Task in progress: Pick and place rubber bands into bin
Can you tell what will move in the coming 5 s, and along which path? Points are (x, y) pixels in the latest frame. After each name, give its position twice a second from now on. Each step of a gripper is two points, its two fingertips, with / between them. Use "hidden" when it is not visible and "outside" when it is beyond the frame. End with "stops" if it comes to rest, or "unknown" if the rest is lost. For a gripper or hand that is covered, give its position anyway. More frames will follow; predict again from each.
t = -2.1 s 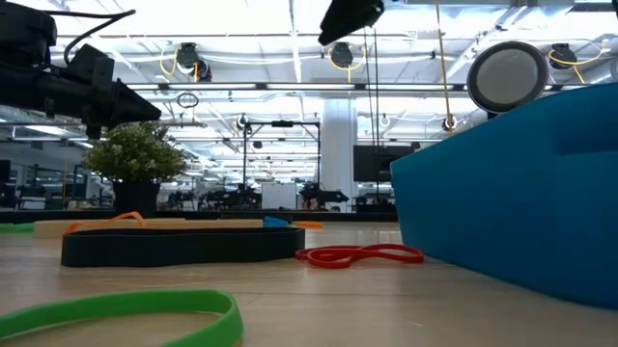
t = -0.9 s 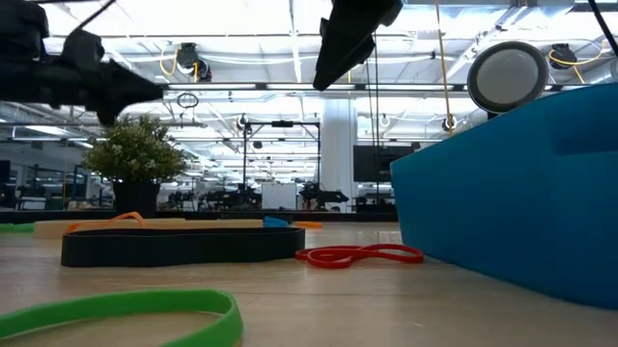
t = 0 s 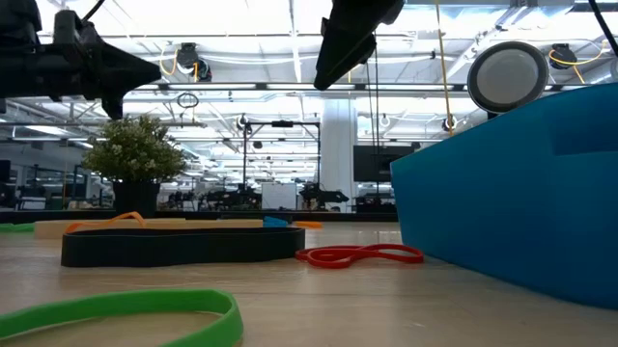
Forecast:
robot's left gripper: (163, 73)/(160, 67) (150, 33)/(144, 25) outside outside outside outside (305, 15)/(301, 6) (334, 142)/(336, 139) (380, 144)/(383, 139) (376, 145)/(380, 139) (364, 160)/(368, 153)
robot's right gripper: (321, 75)/(320, 91) (317, 80)/(317, 94) (314, 85)/(315, 99) (330, 95)/(329, 107) (357, 99)/(350, 111) (366, 100)/(360, 105) (386, 48)/(379, 60) (411, 39)/(405, 55) (408, 33)/(402, 50) (408, 33)/(401, 50) (401, 38)/(397, 54)

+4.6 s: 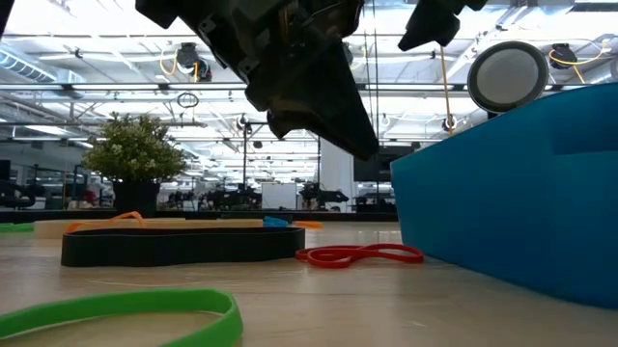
robot's left gripper: (371, 150)/(375, 145) (364, 161)/(368, 151) (348, 179)/(352, 164) (349, 193)/(352, 186) (351, 221)/(356, 220) (347, 241)/(351, 242) (342, 267)/(344, 269) (336, 274)/(336, 274) (319, 284)/(318, 285) stops

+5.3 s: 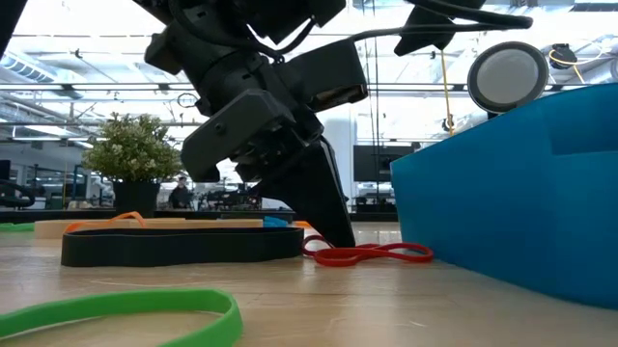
robot's left gripper: (320, 281)/(320, 281) (326, 257)/(326, 258) (320, 259)/(319, 261) (320, 260)/(319, 261) (319, 260)/(318, 262) (317, 261)/(316, 262) (317, 260)/(316, 262) (322, 254)/(313, 268) (311, 263)/(305, 271) (310, 265)/(308, 268) (309, 256)/(309, 257)

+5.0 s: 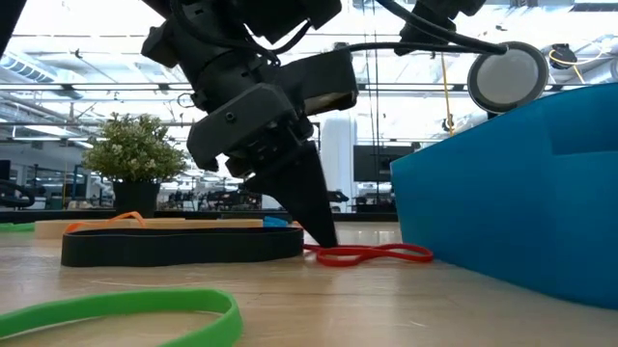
red rubber band: (368, 254) (342, 210) (312, 52) (346, 36) (334, 33) (336, 43) (342, 40) (345, 31) (351, 47) (382, 59) (449, 76)
wide black rubber band: (183, 247) (162, 246) stops
robot's left gripper: (309, 256)/(309, 257) (325, 142)/(325, 142) (332, 1)/(332, 1) outside outside outside outside outside outside outside outside
robot's right gripper: (401, 38)/(397, 54) (401, 38)/(397, 54) (380, 12)/(378, 32) outside outside outside outside/(343, 3) outside (349, 3)/(349, 3) (377, 16)/(377, 16) outside

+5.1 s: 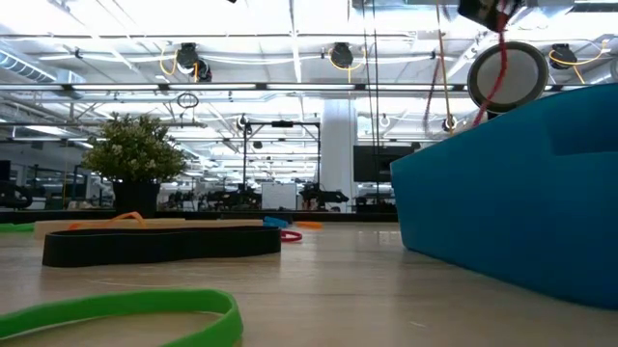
red rubber band: (464, 79) (503, 105) (541, 130) hidden hidden hidden hidden hidden hidden hidden hidden
robot's left gripper: outside outside outside outside outside (250, 53)/(246, 42) (260, 152)/(253, 150) (275, 180)/(262, 182) (281, 219)/(267, 225) (279, 236)/(265, 244) (274, 239)/(267, 243)
robot's right gripper: (465, 4)/(465, 4) (533, 79)/(533, 79) (564, 115)/(563, 116) (571, 105)/(555, 117) (458, 52)/(453, 66) (421, 72)/(420, 81) (415, 79)/(415, 87) stops

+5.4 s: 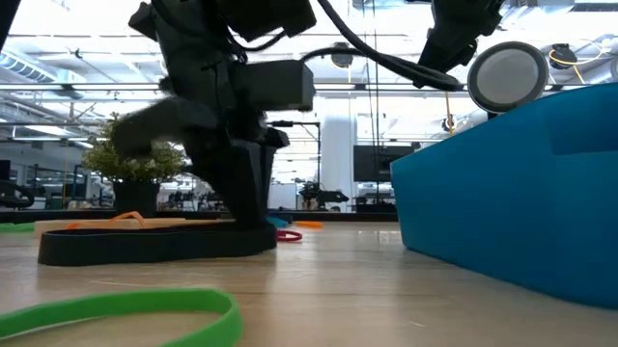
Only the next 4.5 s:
wide black rubber band: (157, 245) (262, 123) hidden hidden (295, 6) (317, 5) (345, 4) (393, 11) (526, 46) hidden
robot's left gripper: (262, 226)/(261, 226) outside outside outside outside outside outside outside outside outside
robot's right gripper: (416, 80)/(416, 88) (400, 54)/(399, 67) outside outside outside outside outside outside outside (569, 142)/(568, 142)

